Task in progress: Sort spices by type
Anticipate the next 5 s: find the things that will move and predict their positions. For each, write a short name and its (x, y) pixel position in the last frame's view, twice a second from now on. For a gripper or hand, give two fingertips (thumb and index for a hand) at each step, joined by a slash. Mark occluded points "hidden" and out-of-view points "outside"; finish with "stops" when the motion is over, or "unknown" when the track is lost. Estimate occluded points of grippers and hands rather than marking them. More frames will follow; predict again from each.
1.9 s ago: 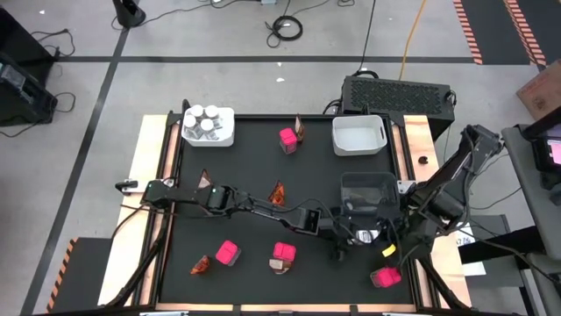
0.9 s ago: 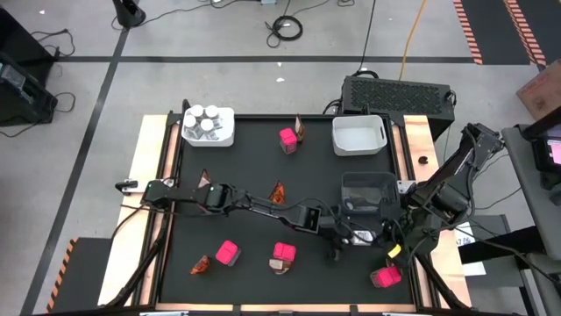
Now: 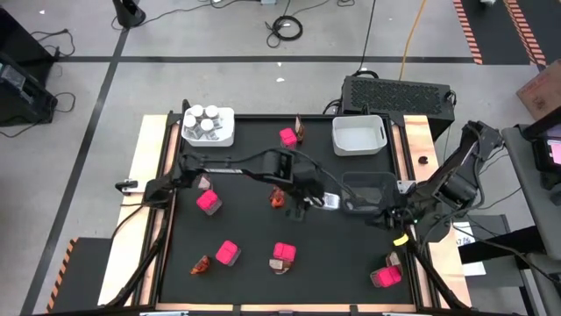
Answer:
white-capped spice bottle: (325, 201) (323, 198) (320, 196) (318, 194) (300, 176) (268, 137) (255, 113) (246, 100) (237, 98) (228, 113) (220, 125)
left gripper: (319, 207)/(323, 193) (316, 204)/(321, 190) (314, 201)/(319, 188) (311, 199)/(316, 186) (294, 181)/(299, 168) (265, 143)/(269, 130) (251, 119)/(256, 106) (242, 106)/(248, 94) (233, 102)/(241, 91) (223, 114)/(233, 105) (216, 123)/(226, 116)
right gripper: (366, 224)/(372, 206) (354, 215)/(361, 198) (341, 206)/(349, 189) (333, 202)/(342, 184) (332, 202)/(343, 185) (334, 198)/(345, 187) (333, 198)/(345, 187) (333, 198)/(345, 187) (333, 196)/(345, 186) (332, 192)/(345, 182) (331, 188)/(345, 179)

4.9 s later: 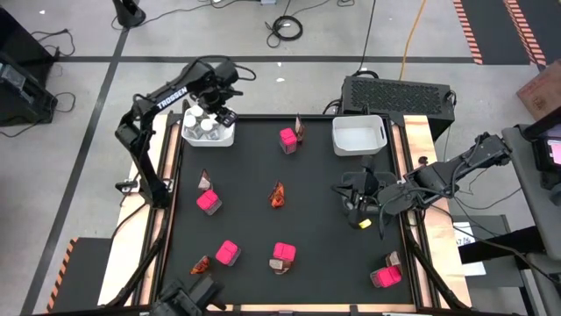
left gripper: (216, 123)/(226, 116) (216, 124)/(227, 117) (216, 124)/(230, 116) (219, 105)/(233, 96) (266, 132)/(266, 114) (271, 167)/(269, 149) (246, 183)/(252, 164) (238, 208)/(247, 191) (213, 252)/(225, 240) (205, 259)/(219, 248) (198, 266)/(212, 257)
right gripper: (331, 188)/(345, 179) (331, 187)/(345, 179) (332, 186)/(346, 177) (343, 158)/(355, 150) (342, 146)/(347, 139) (338, 169)/(341, 157) (341, 189)/(343, 177) (342, 202)/(342, 188) (339, 216)/(337, 205) (341, 218)/(338, 207) (342, 221)/(340, 209)

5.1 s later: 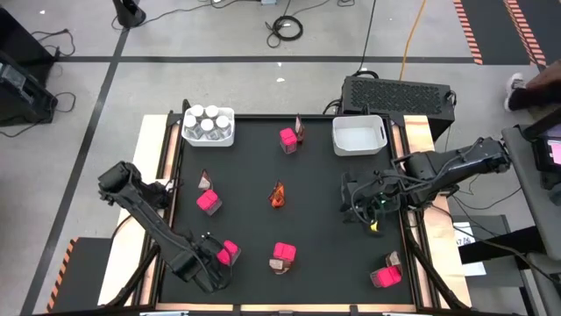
orange spice packet: hidden hidden (207, 247) (246, 178) (297, 133) (305, 143) (309, 152) (309, 153) (319, 145) (338, 125) (354, 107)
left gripper: (196, 268)/(210, 259) (199, 265)/(205, 260) (206, 245)/(211, 242) (241, 175)/(245, 171) (291, 130)/(294, 127) (299, 140)/(302, 137) (302, 147)/(305, 144) (300, 148)/(306, 143) (290, 140)/(300, 132) (270, 122)/(281, 114) (252, 108)/(264, 103)
right gripper: (343, 221)/(340, 209) (346, 209)/(343, 196) (347, 179)/(350, 168) (362, 150)/(366, 138) (350, 137)/(357, 129) (324, 143)/(329, 132) (312, 148)/(313, 136) (307, 150)/(306, 142) (318, 142)/(318, 137) (340, 126)/(341, 122) (356, 113)/(359, 110)

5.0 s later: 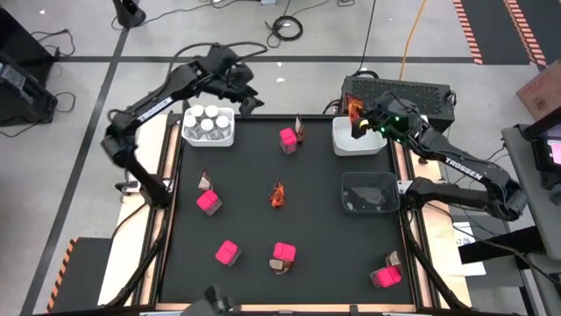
orange spice packet: (354, 107) (352, 104) (356, 109) (350, 113) (346, 120) (345, 125) (346, 129) stops
left gripper: (252, 108)/(264, 103) (243, 104)/(254, 101) (246, 104)/(241, 94) (248, 105)/(240, 94) (247, 107)/(240, 97) (247, 108)/(240, 97) (247, 108)/(240, 97) (248, 108)/(241, 97) (249, 110)/(242, 99) (242, 123)/(243, 110) (248, 125)/(243, 113)
right gripper: (356, 113)/(359, 110) (352, 110)/(356, 107) (354, 115)/(358, 112) (349, 120)/(353, 117) (344, 125)/(349, 122) (341, 128)/(348, 122) (337, 127)/(345, 119) (332, 121)/(337, 113) (309, 115)/(314, 105) (297, 118)/(299, 104) (295, 130)/(306, 127)
human hand: outside outside outside outside outside outside outside outside outside (340, 314)/(334, 309) (319, 313)/(311, 298)

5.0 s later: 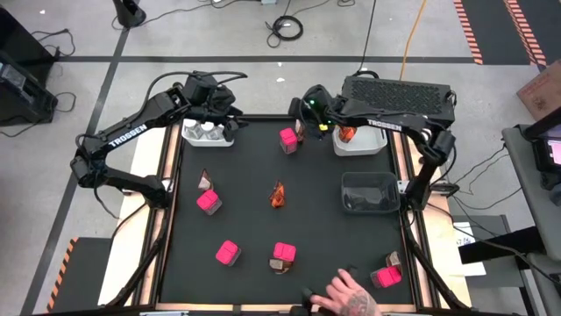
orange spice packet: (300, 129) (300, 129) (300, 129) (300, 129) (300, 129) (301, 128) (310, 116) (329, 110) (351, 104) (364, 104) (365, 113)
right gripper: (295, 130)/(306, 127) (295, 131)/(306, 129) (295, 133)/(307, 131) (295, 133)/(306, 131) (296, 133)/(303, 132) (300, 130)/(304, 129) (310, 116)/(314, 114) (329, 108)/(333, 106) (350, 101)/(355, 99) (362, 100)/(367, 98) (362, 108)/(367, 107)

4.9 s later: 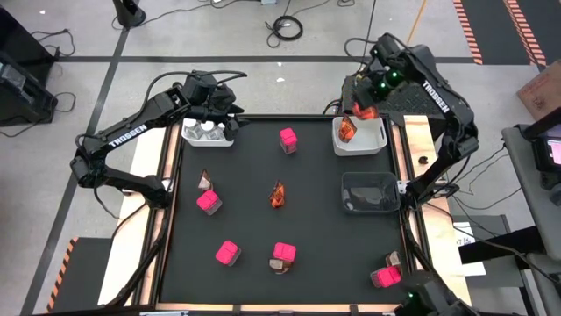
orange spice packet: (366, 111) (365, 123) (355, 128) (351, 131) (349, 130) (352, 128) stops
left gripper: (250, 122)/(245, 111) (250, 122)/(245, 111) (251, 123)/(245, 111) (251, 124)/(245, 111) (251, 124)/(245, 111) (251, 124)/(245, 111) (251, 133)/(245, 121) (246, 150)/(243, 139) (234, 160)/(238, 152) (223, 170)/(234, 164) (224, 173)/(236, 167)
right gripper: (362, 106)/(367, 104) (360, 118)/(366, 116) (352, 123)/(357, 121) (347, 125)/(352, 123) (344, 124)/(352, 122) (340, 117)/(355, 114) (330, 113)/(345, 112) (309, 133)/(324, 135) (290, 164)/(306, 164) (272, 194)/(288, 194) (279, 197)/(285, 196)

